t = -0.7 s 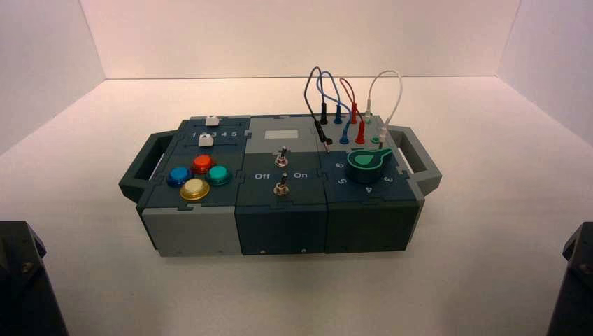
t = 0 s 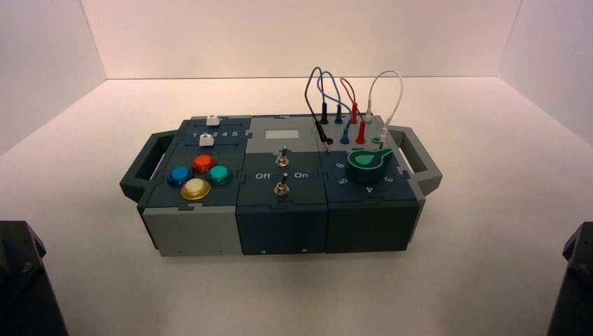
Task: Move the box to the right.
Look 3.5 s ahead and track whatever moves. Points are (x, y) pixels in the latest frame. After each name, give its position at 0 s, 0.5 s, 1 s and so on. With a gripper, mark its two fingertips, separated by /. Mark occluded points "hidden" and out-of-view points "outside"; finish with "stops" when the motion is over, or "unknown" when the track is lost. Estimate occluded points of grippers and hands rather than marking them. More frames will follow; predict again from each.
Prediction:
control box with buttons and wires: (281, 182) (281, 182) (281, 182) (281, 182) (288, 182) (335, 181) (400, 183) (438, 185)
robot's left gripper: outside (61, 26)/(61, 26) (110, 102)/(110, 102) (123, 145)/(123, 145) (128, 165)/(128, 165) (174, 164)/(174, 164) (244, 155)/(244, 155) (274, 152)/(274, 152)

